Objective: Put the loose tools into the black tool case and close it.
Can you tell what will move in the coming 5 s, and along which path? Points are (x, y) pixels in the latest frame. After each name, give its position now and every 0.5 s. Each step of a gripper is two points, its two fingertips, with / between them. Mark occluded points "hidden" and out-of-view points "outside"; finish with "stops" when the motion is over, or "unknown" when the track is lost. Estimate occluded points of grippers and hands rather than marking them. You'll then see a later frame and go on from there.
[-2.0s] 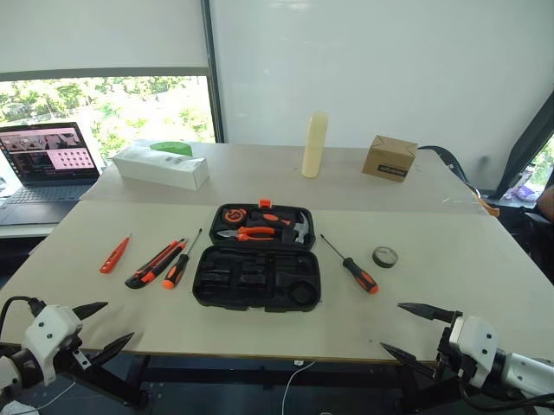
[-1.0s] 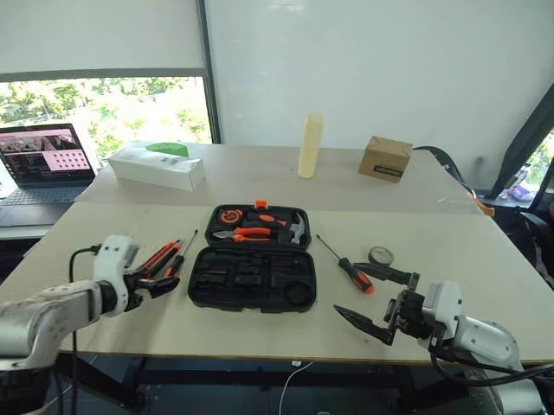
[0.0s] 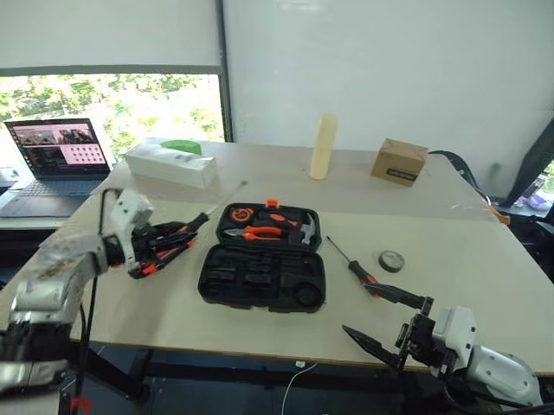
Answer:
black and orange screwdriver: (205, 215) (246, 244) (255, 254) (255, 254) (255, 254) (256, 256) (256, 258) (256, 257) (255, 255) (244, 257) (249, 256)
black and orange screwdriver: (357, 270) (358, 269) (360, 270) (361, 270) (361, 270) (361, 270) (363, 268) (369, 262) (375, 255) (310, 242) (276, 263)
roll of black tape: (391, 261) (393, 260) (394, 261) (395, 261) (395, 261) (395, 262) (395, 263) hidden hidden (379, 254) hidden
left gripper: (188, 225)/(197, 233) (231, 243)/(231, 251) (240, 249)/(239, 259) (254, 250)/(253, 256) (243, 251)/(241, 256) (246, 255)/(243, 260) (238, 258)/(237, 267) (221, 261)/(223, 283) (203, 263)/(209, 298) (190, 267)/(199, 301) (188, 271)/(199, 305)
right gripper: (364, 284)/(342, 325) (374, 277)/(346, 316) (375, 272)/(347, 307) (372, 269)/(345, 303) (371, 268)/(345, 302) (381, 269)/(352, 301) (393, 267)/(366, 292) (389, 261)/(371, 279) (384, 255)/(376, 266) (307, 239)/(309, 250) (279, 258)/(276, 266)

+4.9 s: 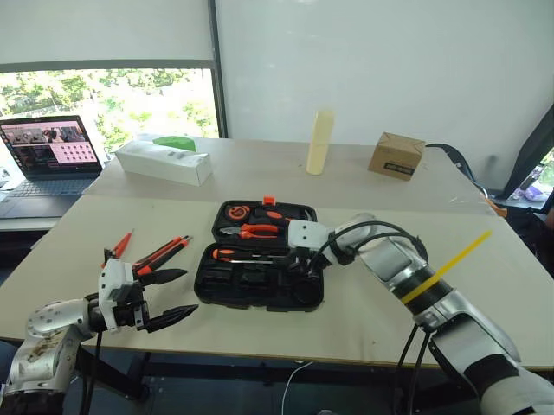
orange voltage tester pen: (118, 249) (116, 250) (116, 250) (111, 252) (106, 255) (109, 253) (113, 252) (115, 249) (196, 250) (241, 263) (240, 267)
orange and black utility knife: (160, 257) (159, 257) (159, 257) (155, 259) (149, 261) (150, 261) (151, 260) (155, 257) (159, 255) stops
left gripper: (188, 271)/(199, 305) (189, 271)/(200, 305) (186, 274)/(197, 308) (183, 276)/(195, 310) (170, 270)/(182, 298) (147, 255)/(157, 271) (124, 239)/(132, 243) (114, 251)/(124, 252) (186, 248)/(189, 255) (231, 259)/(229, 269) (232, 264)/(229, 273)
right gripper: (279, 258)/(276, 265) (280, 259)/(278, 268) (279, 256)/(275, 266) (271, 256)/(268, 265) (274, 254)/(268, 268) (297, 246)/(286, 273) (321, 238)/(303, 279) (319, 237)/(301, 279) (339, 254)/(323, 295) (348, 259)/(332, 301) (348, 259)/(331, 301)

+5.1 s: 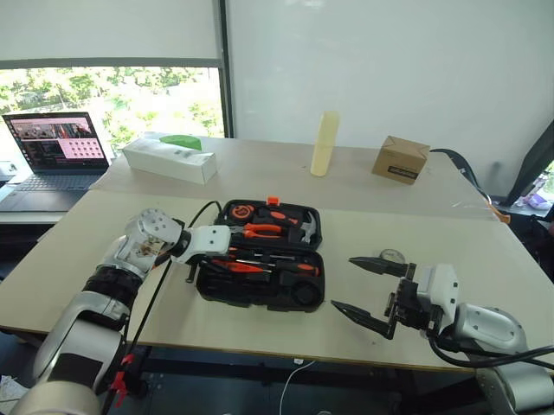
orange and black utility knife: (160, 254) (158, 255) (159, 255) hidden hidden hidden hidden (157, 257) (163, 252) (241, 274) (246, 284)
left gripper: (231, 265)/(229, 273) (231, 261)/(226, 277) (237, 260)/(234, 269) (241, 262)/(240, 265) (238, 266)/(236, 271) (230, 263)/(229, 268) (197, 260)/(203, 265) (163, 257)/(177, 262) (161, 246)/(175, 256) (229, 271)/(234, 286) (235, 279)/(237, 294)
right gripper: (348, 259)/(331, 301) (346, 258)/(329, 299) (345, 259)/(327, 300) (342, 260)/(325, 301) (343, 259)/(325, 301) (341, 260)/(324, 302) (338, 260)/(322, 302) (335, 260)/(319, 302) (337, 265)/(320, 305) stops

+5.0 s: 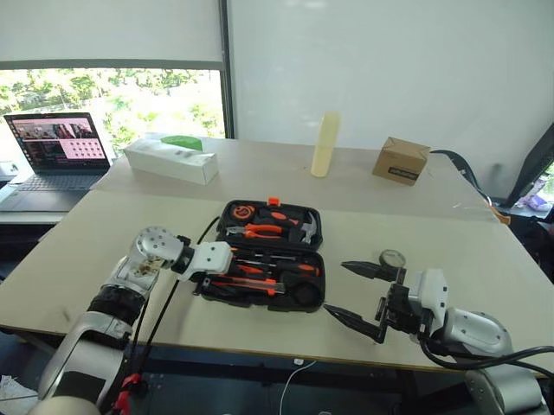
roll of black tape: (392, 259) (392, 259) (392, 260) (392, 260) (392, 260) (389, 259) (388, 257) (394, 258) (337, 276) (309, 288) (308, 291)
left gripper: (235, 279)/(237, 294) (249, 265)/(244, 296) (249, 259)/(244, 281) (249, 272)/(245, 282) (246, 277)/(243, 284) (221, 264)/(224, 285) (197, 250)/(204, 283) (208, 250)/(216, 284) (217, 259)/(221, 297) (210, 261)/(214, 294) (185, 255)/(192, 272)
right gripper: (341, 264)/(323, 304) (340, 263)/(322, 303) (339, 262)/(321, 302) (338, 263)/(321, 302) (353, 269)/(334, 307) (410, 272)/(384, 302) (415, 251)/(393, 275) (386, 252)/(378, 267) (338, 271)/(329, 289) (321, 279)/(314, 296) (338, 273)/(334, 282)

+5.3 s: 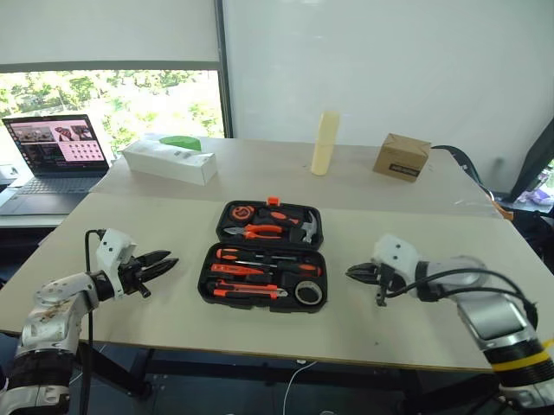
black tool case: (264, 258) (265, 258) (263, 261) (261, 260) (261, 262) (259, 262) (264, 277) (269, 291) (274, 303) (274, 306) (268, 289)
black and orange screwdriver: (254, 256) (253, 257) (250, 260) (248, 259) (248, 260) (247, 260) (249, 271) (252, 281) (254, 287) hidden hidden
black and orange screwdriver: (281, 267) (282, 268) (279, 269) (278, 270) (278, 271) (276, 271) (281, 280) (285, 288) (288, 293) hidden hidden
orange voltage tester pen: (239, 270) (239, 272) (237, 275) (235, 274) (235, 277) (233, 277) (237, 287) (241, 297) (243, 303) hidden hidden
orange and black utility knife: (248, 290) (249, 293) (247, 296) (244, 295) (244, 297) (242, 297) (246, 308) (250, 319) (253, 326) hidden hidden
roll of black tape: (308, 293) (310, 293) (308, 295) (304, 296) (306, 298) (304, 297) (311, 306) (319, 314) (324, 319) hidden hidden
left gripper: (171, 252)/(179, 259) (198, 266)/(199, 271) (199, 278)/(199, 284) (182, 257)/(194, 265) (216, 227)/(217, 231) (221, 231)/(222, 235) (212, 246)/(214, 253) (203, 262)/(205, 272) (189, 268)/(196, 286) (207, 256)/(212, 268) (221, 253)/(223, 256)
right gripper: (348, 269)/(345, 273) (331, 273)/(330, 277) (327, 287)/(326, 291) (332, 264)/(325, 275) (307, 230)/(306, 235) (307, 237)/(306, 242) (322, 247)/(320, 255) (337, 258)/(335, 268) (356, 270)/(350, 291) (340, 323)/(336, 338) (310, 319)/(309, 323)

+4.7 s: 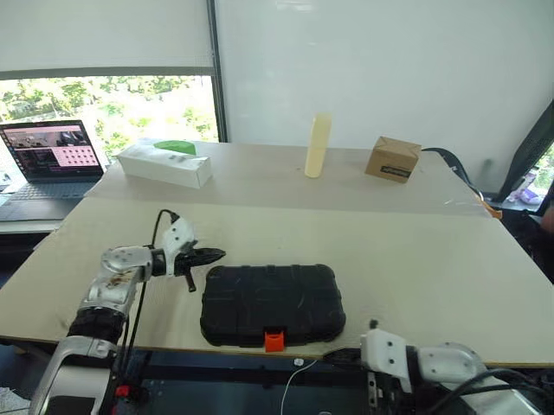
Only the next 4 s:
black tool case: (273, 305) (265, 278) (266, 277) (264, 277) (262, 277) (261, 278) (259, 278) stops
left gripper: (224, 251)/(226, 254) (218, 254)/(221, 258) (259, 257)/(261, 261) (265, 256)/(267, 259) (262, 255)/(264, 259) (260, 256)/(261, 260) (258, 257)/(260, 260) (249, 254)/(253, 261) (237, 251)/(245, 263)
right gripper: (324, 354)/(322, 359) (300, 295)/(299, 298) (303, 312)/(301, 316) (291, 306)/(289, 309) (285, 303)/(284, 306) (285, 300)/(284, 304) (285, 300)/(283, 303) (296, 293)/(293, 299) (314, 283)/(309, 295)

